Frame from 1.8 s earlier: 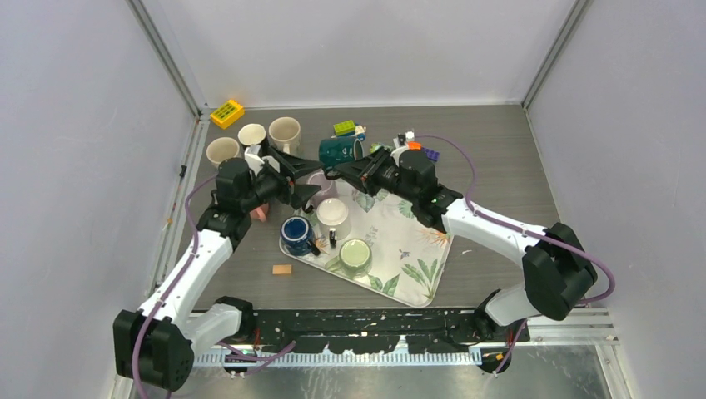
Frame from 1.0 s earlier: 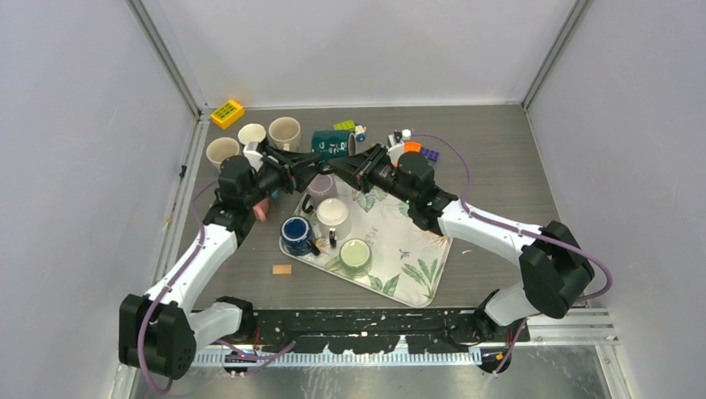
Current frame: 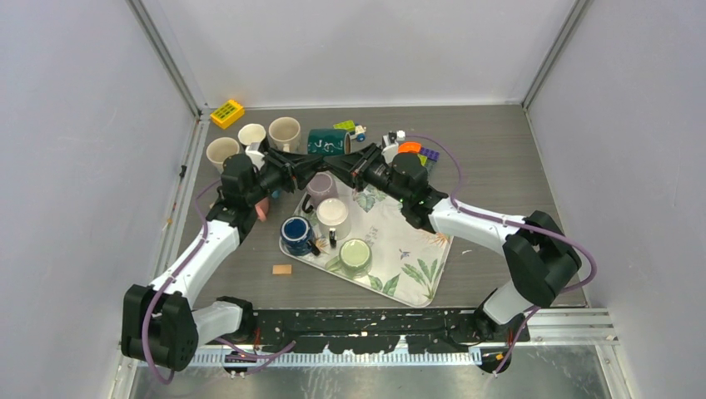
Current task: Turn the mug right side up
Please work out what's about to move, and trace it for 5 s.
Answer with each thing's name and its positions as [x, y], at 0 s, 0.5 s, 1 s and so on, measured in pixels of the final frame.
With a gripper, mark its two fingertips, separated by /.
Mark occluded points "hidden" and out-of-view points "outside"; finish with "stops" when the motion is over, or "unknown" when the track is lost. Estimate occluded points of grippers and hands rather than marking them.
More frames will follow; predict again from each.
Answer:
dark teal mug: [328, 142] [328, 142] [311, 156] [264, 169] hidden hidden hidden hidden hidden hidden [225, 223]
robot's left gripper: [323, 164]/[321, 156] [323, 162]/[322, 158] [313, 171]/[314, 167] [240, 187]/[244, 183] [214, 226]/[218, 222] [231, 251]/[234, 247] [232, 238]/[235, 234] [229, 242]/[242, 228] [225, 237]/[248, 215] [261, 224]/[293, 215] [314, 237]/[343, 248]
robot's right gripper: [324, 162]/[324, 165] [324, 160]/[324, 163] [322, 176]/[336, 192] [342, 195]/[366, 203] [353, 201]/[379, 204] [357, 201]/[384, 203] [357, 203]/[385, 204] [357, 210]/[385, 211] [353, 222]/[384, 219] [360, 228]/[393, 227] [394, 216]/[426, 224]

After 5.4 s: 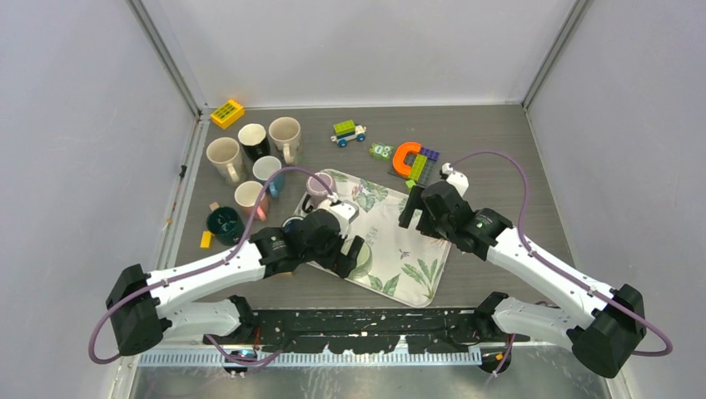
light green mug: [355, 256] [362, 258] [384, 260] [387, 254] [387, 239] [388, 219] [391, 169] [392, 146] [394, 139] stops
robot's left gripper: [329, 246]/[356, 264] [345, 258]/[366, 275] [366, 262]/[377, 272] [369, 259]/[376, 266] [373, 254]/[375, 256] [373, 226]/[376, 228] [380, 180]/[384, 180] [384, 161]/[387, 161] [387, 156]/[388, 155] stops
robot's right gripper: [402, 217]/[433, 226] [406, 219]/[437, 229] [411, 219]/[442, 230] [412, 219]/[443, 230] [413, 219]/[444, 230] [410, 212]/[437, 224] [381, 195]/[394, 207] [384, 159]/[383, 171] [383, 161]/[382, 167] stops

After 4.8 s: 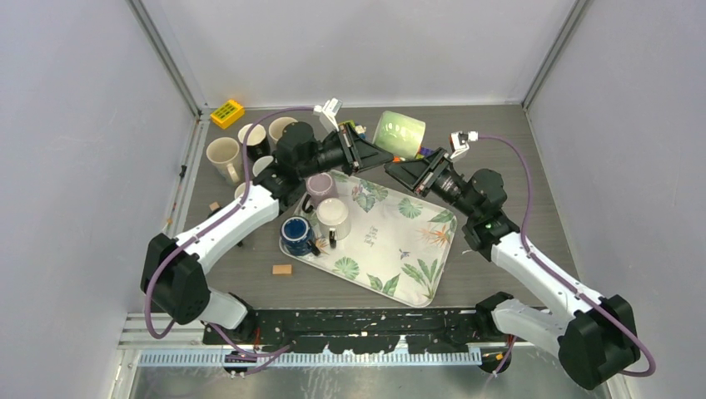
light green mug: [399, 133] [395, 139] [413, 148] [427, 155] hidden hidden [474, 158] stops
robot's left gripper: [392, 158]/[393, 157] [387, 164]/[394, 159] [378, 171]/[392, 165] [342, 181]/[365, 182] [323, 197]/[348, 202] [317, 204]/[342, 210] [314, 207]/[340, 212] [313, 208]/[339, 213] [304, 209]/[332, 211] [314, 227]/[343, 229] [325, 230]/[344, 231]
robot's right gripper: [385, 165]/[386, 168] [389, 167]/[391, 170] [404, 179]/[408, 181] [430, 178]/[436, 179] [463, 176]/[468, 178] [466, 167]/[471, 170] [465, 167]/[473, 170] [457, 162]/[480, 172] [459, 152]/[488, 168] [433, 158]/[462, 173] [421, 155]/[450, 170]

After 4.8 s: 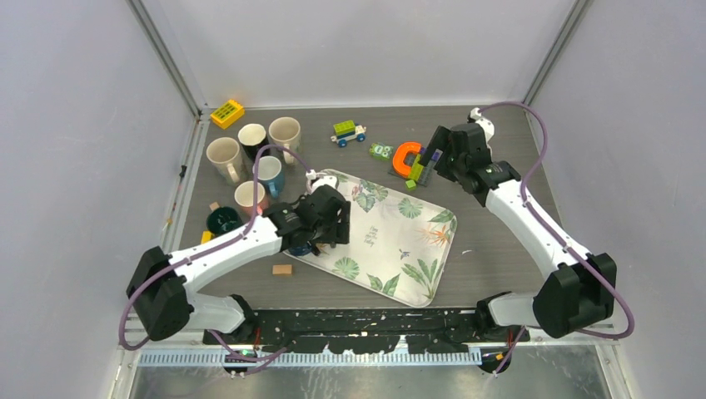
white mug with black handle: hidden hidden [338, 219] [338, 219] [338, 219] [341, 219] [349, 202] [360, 183] [368, 173] [373, 166] [374, 164]
robot's left gripper: [320, 232]/[346, 234] [326, 230]/[340, 231] [327, 233]/[334, 233] [328, 233]/[333, 233] [330, 233]/[334, 234] [334, 231]/[339, 231] [345, 218]/[349, 217] [361, 199]/[364, 197] [371, 188]/[373, 185] [377, 182]/[378, 179] [379, 181]/[380, 177]
robot's right gripper: [423, 157]/[453, 171] [419, 160]/[447, 175] [415, 158]/[443, 172] [411, 154]/[440, 168] [411, 156]/[439, 170] [404, 162]/[431, 178] [399, 171]/[422, 190] [395, 173]/[412, 195] [393, 176]/[404, 200] [389, 177]/[395, 198] [386, 176]/[388, 189]

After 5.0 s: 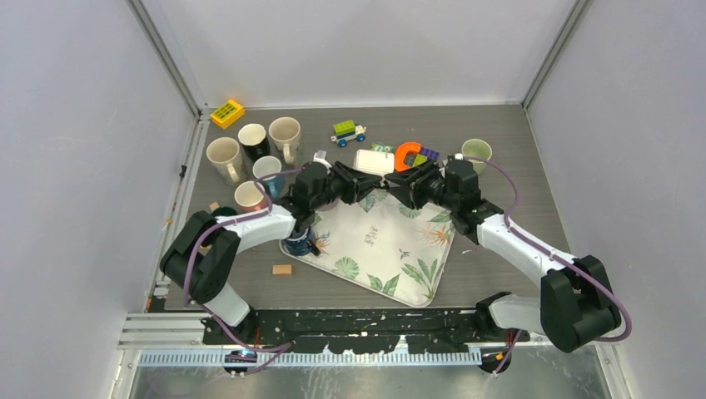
white mug with black handle: [374, 164] [374, 163] [373, 164] [374, 165] [379, 172] [394, 183] [416, 188] [437, 192] hidden hidden hidden
robot's left gripper: [379, 181]/[380, 177] [379, 179]/[380, 175] [380, 180]/[380, 176] [380, 180]/[380, 176] [387, 193]/[389, 182] [383, 204]/[390, 186] [376, 201]/[390, 186] [369, 204]/[386, 191] [364, 207]/[381, 196] [358, 207]/[376, 197] [354, 209]/[372, 199]
robot's right gripper: [386, 176]/[388, 188] [385, 177]/[386, 185] [383, 177]/[384, 184] [382, 177]/[383, 182] [388, 183]/[390, 187] [404, 189]/[408, 193] [428, 194]/[432, 197] [445, 192]/[450, 195] [473, 193]/[478, 196] [482, 203]/[487, 207] [475, 207]/[479, 210]

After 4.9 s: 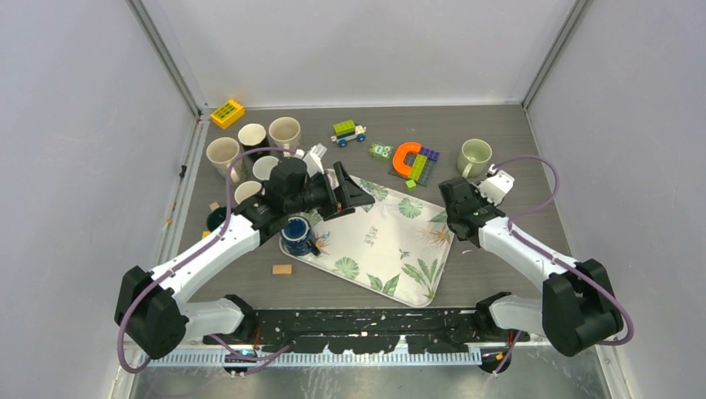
robot's left gripper: [354, 209]/[373, 199] [350, 210]/[369, 200] [338, 211]/[359, 202] [315, 221]/[340, 212] [292, 232]/[321, 222] [279, 244]/[304, 228] [301, 250]/[321, 235] [304, 246]/[317, 234] [305, 246]/[314, 237] [311, 242]/[315, 238] [309, 242]/[311, 239]
robot's right gripper: [476, 206]/[480, 209] [463, 207]/[480, 219] [455, 197]/[482, 217] [453, 198]/[481, 218] [420, 201]/[451, 216] [394, 199]/[424, 209] stops

